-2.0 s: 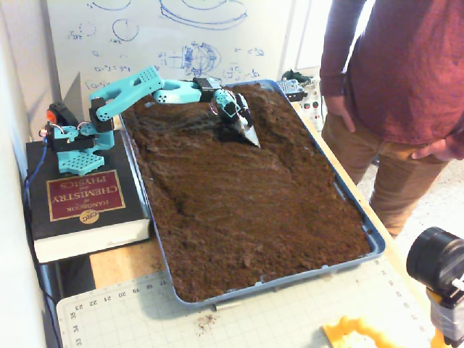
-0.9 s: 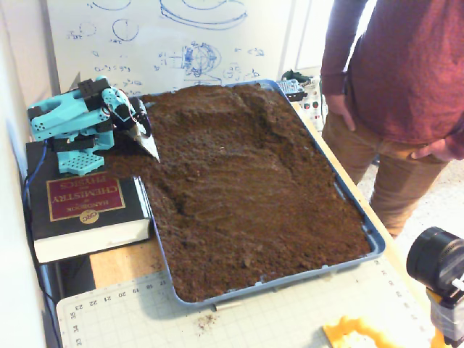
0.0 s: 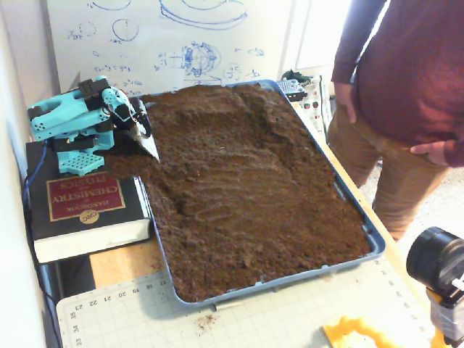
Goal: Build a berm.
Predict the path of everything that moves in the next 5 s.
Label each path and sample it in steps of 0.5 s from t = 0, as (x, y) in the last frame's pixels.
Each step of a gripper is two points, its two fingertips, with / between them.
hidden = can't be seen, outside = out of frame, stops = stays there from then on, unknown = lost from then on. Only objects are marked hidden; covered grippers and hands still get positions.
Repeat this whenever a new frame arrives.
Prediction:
metal scoop blade: (146, 142) (146, 142) (146, 143) (149, 143) (157, 143) (163, 141) (156, 135) (150, 128) (155, 129) (185, 117) (186, 98)
robot gripper: (141, 138)/(149, 134) (141, 138)/(149, 134) (141, 139)/(149, 135) (145, 139)/(153, 136) (155, 139)/(164, 136) (163, 138)/(171, 136) (156, 130)/(165, 128) (149, 123)/(158, 121) (154, 124)/(163, 122) (182, 113)/(191, 109) (181, 93)/(189, 88)

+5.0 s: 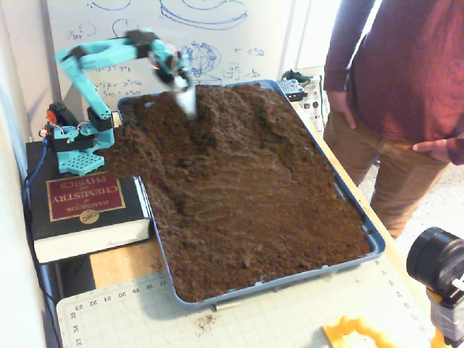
metal scoop blade: (186, 98) (152, 136) (154, 169) (174, 167) (187, 156) (200, 143) (184, 136) (183, 146) (196, 147) (196, 122) (177, 154)
robot gripper: (181, 93)/(189, 88) (149, 130)/(159, 129) (154, 162)/(163, 162) (172, 161)/(181, 160) (185, 151)/(194, 148) (197, 138)/(206, 135) (182, 130)/(191, 128) (181, 140)/(190, 138) (194, 142)/(203, 139) (194, 117)/(203, 114) (175, 149)/(185, 145)

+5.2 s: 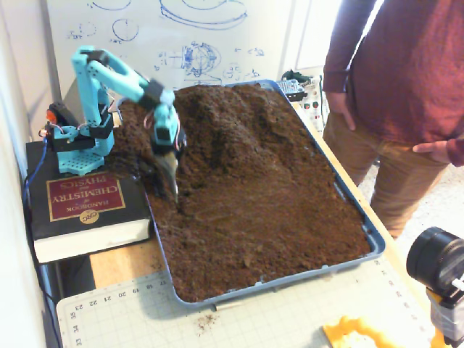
metal scoop blade: (167, 173) (185, 169) (203, 166) (210, 147) (179, 135) (174, 138) (179, 137) (194, 112) (189, 116) (179, 129) (194, 135)
robot gripper: (165, 167)/(175, 164) (183, 164)/(194, 160) (202, 161)/(212, 157) (206, 141)/(215, 137) (176, 130)/(186, 127) (172, 132)/(181, 130) (178, 132)/(187, 130) (190, 108)/(199, 104) (185, 112)/(194, 108) (176, 125)/(184, 121) (191, 132)/(199, 127)

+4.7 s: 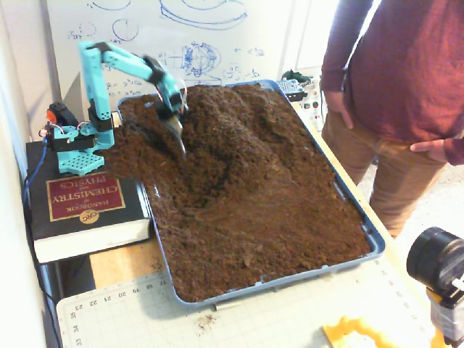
metal scoop blade: (175, 134) (206, 136) (205, 124) (239, 86) (261, 127) (254, 137) (235, 137) (253, 145) (272, 155) (256, 159) (241, 158)
robot gripper: (172, 130)/(181, 126) (203, 133)/(212, 128) (201, 119)/(210, 115) (231, 84)/(239, 77) (257, 126)/(264, 122) (250, 136)/(258, 132) (232, 135)/(240, 130) (249, 143)/(257, 138) (267, 152)/(275, 146) (252, 155)/(261, 150) (238, 155)/(247, 150)

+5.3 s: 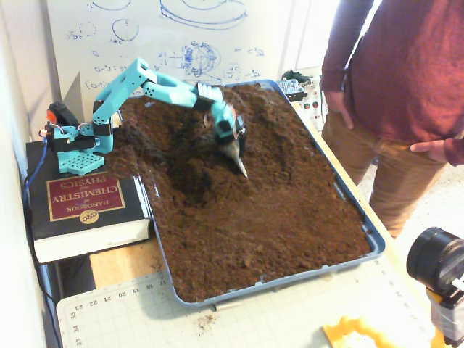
metal scoop blade: (233, 154) (264, 133) (257, 141) (240, 143) (231, 136) (250, 128) (256, 123) (239, 119) (224, 129) (220, 132) (242, 130)
robot gripper: (231, 151)/(241, 146) (260, 131)/(268, 126) (253, 140)/(262, 135) (237, 140)/(246, 135) (228, 132)/(237, 128) (245, 126)/(253, 121) (250, 124)/(258, 118) (233, 119)/(240, 113) (220, 127)/(228, 122) (217, 129)/(225, 124) (239, 128)/(247, 124)

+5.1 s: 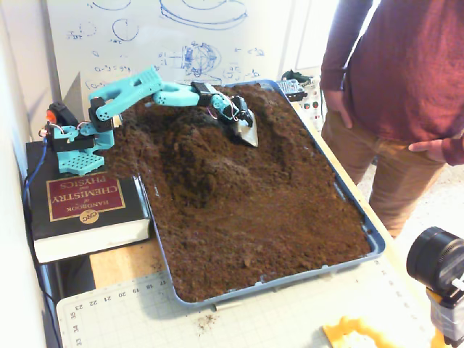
metal scoop blade: (246, 129) (234, 128) (221, 128) (223, 122) (236, 111) (239, 113) (235, 120) (227, 120) (229, 107) (229, 102) (228, 117)
robot gripper: (244, 128)/(252, 124) (230, 127)/(238, 123) (216, 126)/(225, 122) (218, 119)/(227, 115) (231, 109)/(239, 104) (234, 112)/(242, 107) (230, 119)/(238, 114) (223, 118)/(231, 113) (224, 105)/(232, 100) (225, 99)/(233, 94) (225, 114)/(233, 109)

